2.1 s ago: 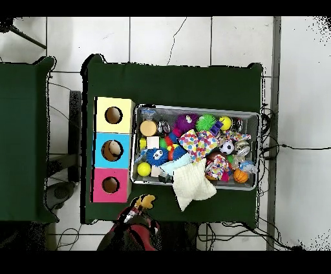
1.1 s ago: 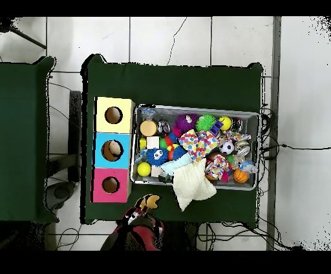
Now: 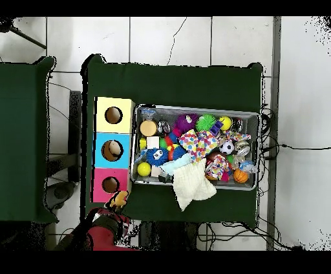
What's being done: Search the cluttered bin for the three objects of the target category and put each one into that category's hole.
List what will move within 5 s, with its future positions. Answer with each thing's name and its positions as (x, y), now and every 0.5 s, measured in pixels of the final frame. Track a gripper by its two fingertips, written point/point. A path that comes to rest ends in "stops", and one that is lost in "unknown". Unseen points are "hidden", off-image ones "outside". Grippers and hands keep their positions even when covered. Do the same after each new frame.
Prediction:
tan plush bear: (119, 200) (112, 205) (111, 207) (118, 204) (129, 197) (133, 191) (133, 186) (130, 177) (125, 168) (118, 165) (117, 163)
gripper: (121, 207)/(121, 207) (113, 214)/(113, 214) (114, 213)/(114, 213) (118, 211)/(118, 211) (133, 203)/(133, 203) (134, 196)/(134, 196) (134, 195)/(134, 195) (131, 182)/(131, 182) (124, 173)/(124, 173) (119, 170)/(119, 170) (116, 170)/(116, 170)

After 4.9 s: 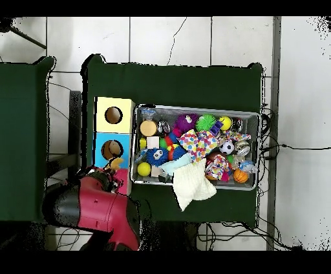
tan plush bear: (115, 164) (125, 158) (145, 147) (142, 149) (130, 154) (128, 163) (113, 177) (101, 188) (109, 189) (113, 190) (112, 196)
gripper: (116, 171)/(116, 171) (129, 162)/(129, 162) (145, 154)/(145, 154) (141, 155)/(141, 155) (129, 161)/(129, 161) (129, 170)/(129, 170) (114, 183)/(114, 183) (102, 194)/(102, 194) (111, 194)/(111, 194) (116, 196)/(116, 196) (115, 201)/(115, 201)

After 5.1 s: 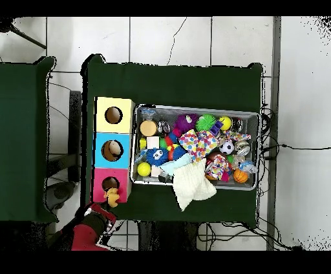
tan plush bear: (112, 197) (111, 200) (115, 201) (119, 204) (121, 205) (120, 203) (120, 197) (119, 193) (119, 191) stops
gripper: (114, 201)/(114, 201) (113, 203)/(113, 203) (116, 205)/(116, 205) (117, 212)/(117, 212) (118, 210)/(118, 210) (118, 207)/(118, 207) (118, 202)/(118, 202) (117, 197)/(117, 197) (117, 195)/(117, 195) stops

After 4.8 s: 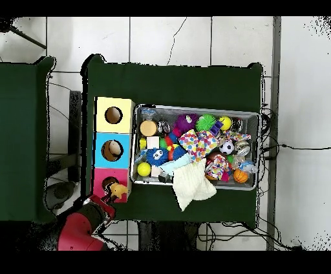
tan plush bear: (118, 190) (119, 189) (119, 187) (117, 185) (115, 181) (115, 178) (115, 176) (114, 176) (110, 173) (104, 176) (100, 182)
gripper: (117, 195)/(117, 195) (117, 192)/(117, 192) (117, 192)/(117, 192) (115, 190)/(115, 190) (114, 185)/(114, 185) (113, 182)/(113, 182) (113, 181)/(113, 181) (112, 180)/(112, 180) (107, 177)/(107, 177) (101, 180)/(101, 180) (98, 187)/(98, 187)

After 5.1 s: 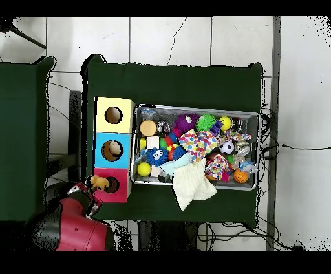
tan plush bear: (100, 182) (97, 187) (97, 189) (104, 188) (104, 193) (105, 194) (103, 194) (110, 191) (118, 192) (118, 195) (111, 198)
gripper: (97, 188)/(97, 188) (95, 193)/(95, 193) (96, 192)/(96, 192) (103, 195)/(103, 195) (103, 199)/(103, 199) (104, 199)/(104, 199) (102, 199)/(102, 199) (110, 195)/(110, 195) (119, 198)/(119, 198) (113, 201)/(113, 201) (108, 204)/(108, 204)

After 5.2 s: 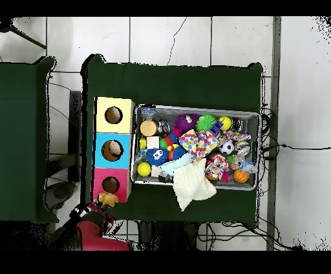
tan plush bear: (108, 199) (109, 200) (109, 201) (109, 196) (113, 189) (118, 184) (122, 180) (122, 180) (122, 185) (122, 188) (122, 190)
gripper: (107, 205)/(107, 205) (108, 205)/(108, 205) (107, 205)/(107, 205) (108, 201)/(108, 201) (113, 193)/(113, 193) (120, 187)/(120, 187) (121, 185)/(121, 185) (122, 185)/(122, 185) (122, 190)/(122, 190) (121, 194)/(121, 194) (123, 194)/(123, 194)

